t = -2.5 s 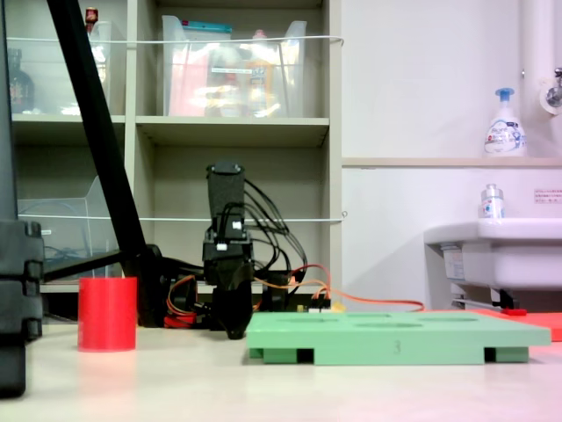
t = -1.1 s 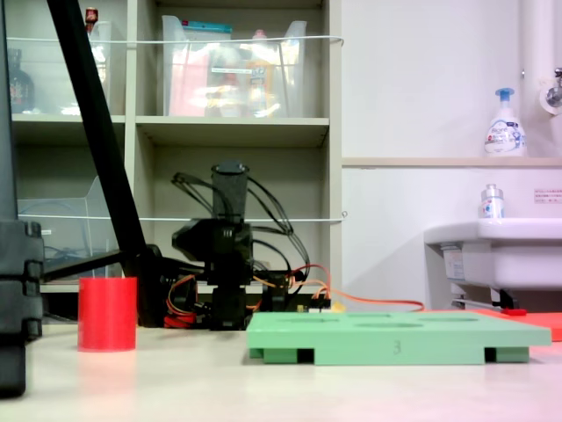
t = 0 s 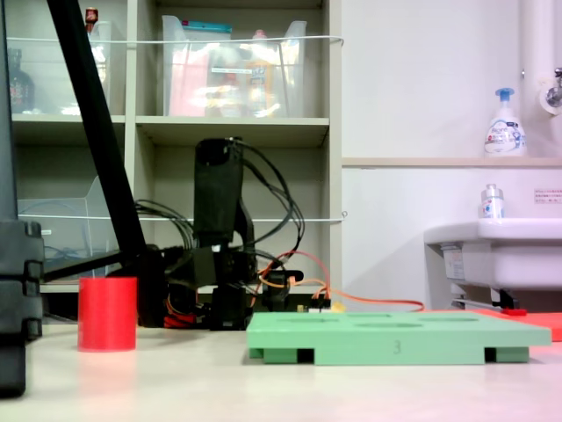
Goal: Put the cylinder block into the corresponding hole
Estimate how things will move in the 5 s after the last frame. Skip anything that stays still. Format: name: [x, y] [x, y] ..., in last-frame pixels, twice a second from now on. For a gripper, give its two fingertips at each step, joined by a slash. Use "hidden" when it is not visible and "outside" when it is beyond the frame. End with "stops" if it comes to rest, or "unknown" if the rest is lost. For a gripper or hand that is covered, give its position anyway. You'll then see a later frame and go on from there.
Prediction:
red cylinder block: [107, 314] [107, 314] [107, 314] [107, 314] [102, 314] [90, 314] [102, 266] [202, 176] [366, 183] [450, 209] [453, 245]
black robot gripper: [164, 274]/[158, 273] [148, 290]/[127, 281] [134, 296]/[98, 282] [122, 298]/[86, 286] [104, 307]/[77, 299] [97, 306]/[75, 302] [113, 258]/[77, 259] [228, 167]/[161, 178] [396, 182]/[344, 177] [479, 209]/[439, 201] [483, 247]/[443, 237]

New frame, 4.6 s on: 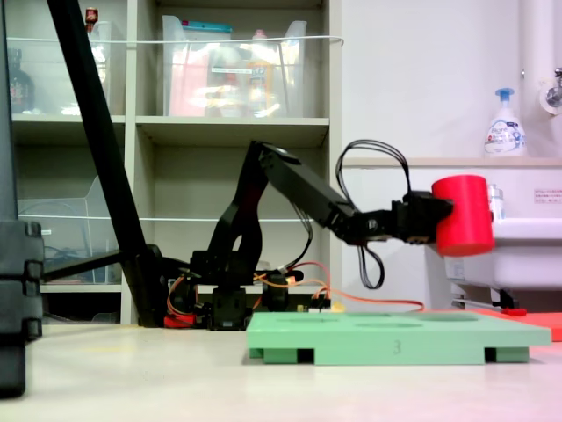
red cylinder block: [463, 215] [450, 252] [437, 274] [441, 283] [448, 289] [450, 298] [450, 305] [448, 313] stops
black robot gripper: [492, 215]/[453, 207] [481, 255]/[440, 244] [468, 277]/[427, 266] [473, 285]/[430, 278] [481, 290]/[439, 283] [481, 297]/[441, 292] [482, 303]/[438, 300] [479, 298]/[410, 297] [444, 267]/[367, 270] [357, 183]/[302, 188] [246, 267]/[237, 267]

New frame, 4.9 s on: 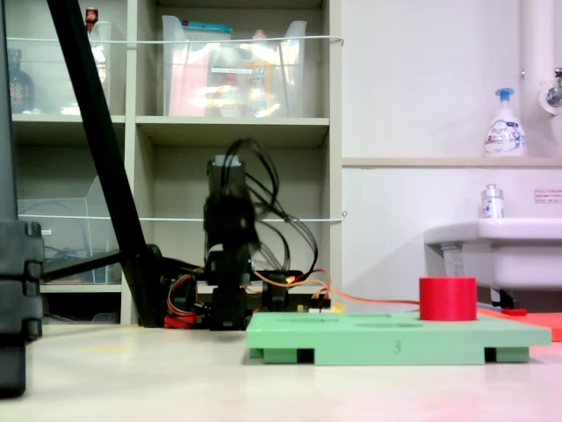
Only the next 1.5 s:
black robot gripper: [249, 249]/[240, 249] [234, 338]/[228, 338] [226, 338]/[220, 338] [223, 338]/[217, 338]

